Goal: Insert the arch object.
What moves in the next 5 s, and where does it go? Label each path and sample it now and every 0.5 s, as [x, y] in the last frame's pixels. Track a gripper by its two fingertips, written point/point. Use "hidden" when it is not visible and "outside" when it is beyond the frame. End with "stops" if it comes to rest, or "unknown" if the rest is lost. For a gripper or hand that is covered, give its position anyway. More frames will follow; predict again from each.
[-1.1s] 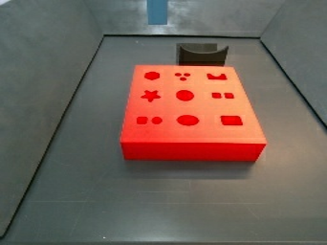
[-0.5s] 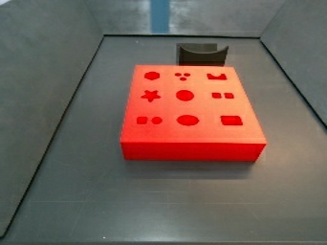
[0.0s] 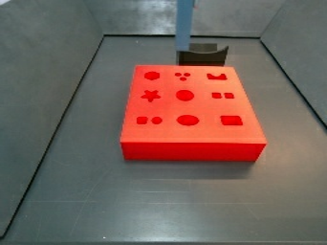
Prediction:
blue arch peg: [184, 19] [199, 31] [215, 39] [226, 50] [229, 50] [224, 50] [216, 50] [223, 50] [225, 52] [222, 55] [216, 61]
gripper: [199, 7]/[175, 7] [211, 25]/[190, 24] [227, 35]/[207, 34] [243, 44]/[224, 43] [243, 46]/[226, 43] [233, 49]/[221, 43] [220, 51]/[213, 43] [227, 51]/[223, 43] [229, 54]/[225, 45] [225, 55]/[222, 47] [219, 63]/[216, 54]

